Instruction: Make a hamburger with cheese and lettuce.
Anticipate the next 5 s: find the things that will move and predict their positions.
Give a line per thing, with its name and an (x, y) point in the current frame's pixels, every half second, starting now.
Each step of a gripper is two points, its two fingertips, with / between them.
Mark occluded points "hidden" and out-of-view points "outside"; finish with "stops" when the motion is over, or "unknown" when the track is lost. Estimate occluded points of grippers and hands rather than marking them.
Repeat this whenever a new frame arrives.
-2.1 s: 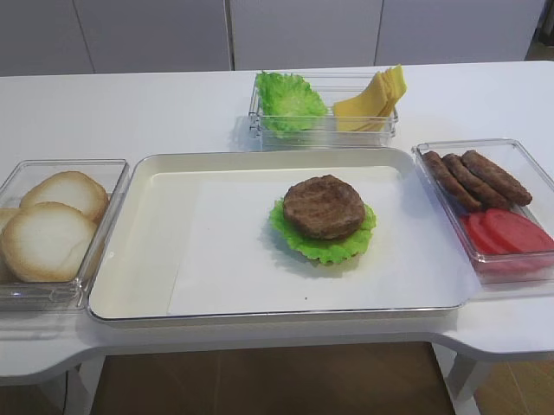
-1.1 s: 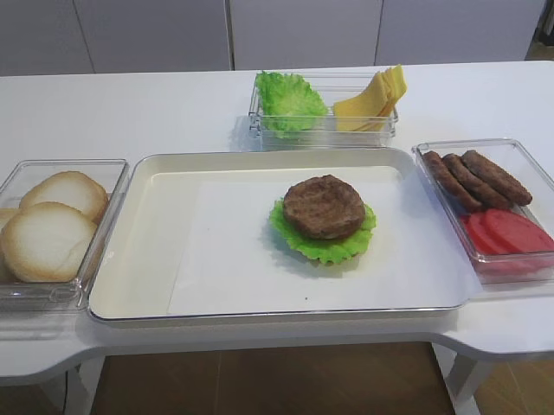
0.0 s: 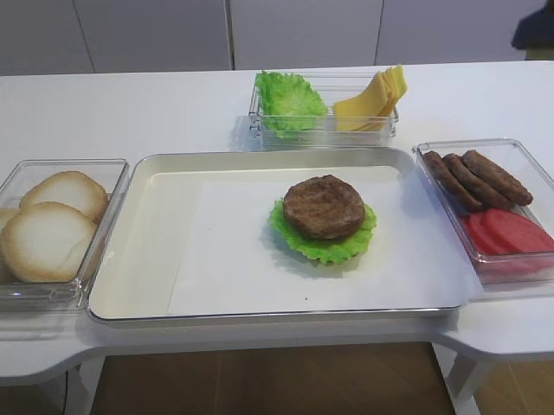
robot's right gripper: (524, 34)/outside (440, 6)/(468, 32) (402, 48)/(426, 70) (398, 75)/(413, 88) (392, 79)/(403, 89) (394, 83)/(398, 87) (393, 85)/(396, 88) (406, 85)/(407, 85) (405, 84)/(405, 84) (399, 75)/(399, 76) (400, 68)/(401, 68)

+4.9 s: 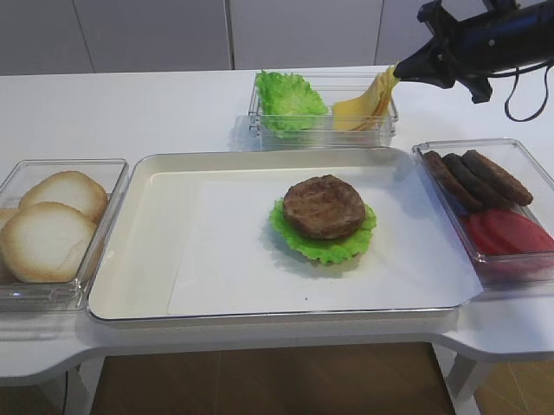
yellow cheese slice: (382, 98) (391, 86) (394, 60) (393, 48) (391, 35) (381, 48) (368, 74) (366, 94) (352, 86) (363, 53) (379, 44)
orange-yellow cheese slice: (378, 99) (389, 87) (392, 61) (390, 50) (388, 38) (380, 55) (370, 85) (346, 110) stops
robot's right gripper: (399, 72)/(399, 72) (404, 47)/(404, 47) (406, 7)/(406, 7) outside outside (394, 13)/(394, 13) (386, 37)/(386, 37) (386, 59)/(386, 59) (375, 42)/(375, 42) (383, 14)/(383, 14) outside

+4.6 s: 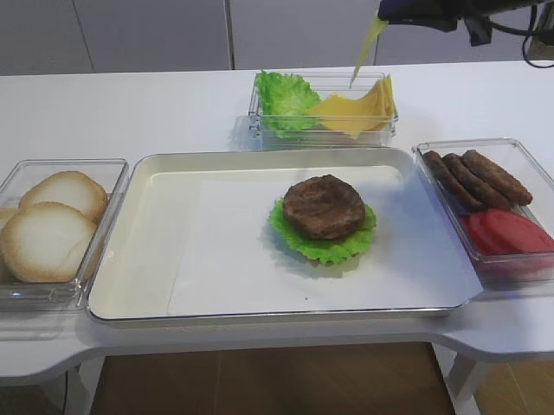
yellow cheese slice: (365, 48) (381, 44) (393, 54) (379, 104) (317, 134) (297, 154) (298, 170) (301, 185) (310, 195) (321, 193) (323, 196)
robot's right gripper: (385, 10)/(385, 10) outside (423, 2)/(423, 2) (391, 60)/(391, 60) (329, 92)/(329, 92) (295, 124)/(295, 124) (298, 135)/(298, 136) (317, 151)/(317, 152) (339, 159)/(339, 159) (352, 157)/(353, 157) (355, 168)/(356, 168)

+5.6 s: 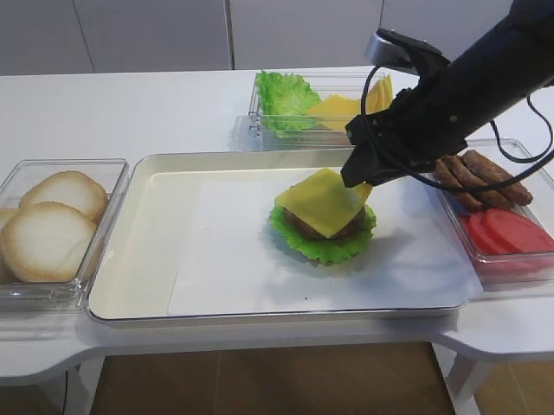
robot's right gripper: (347, 179)/(365, 179) (359, 174)/(387, 173) (433, 154)/(468, 148) (508, 169)/(548, 166) (550, 189)/outside outside outside outside outside outside outside

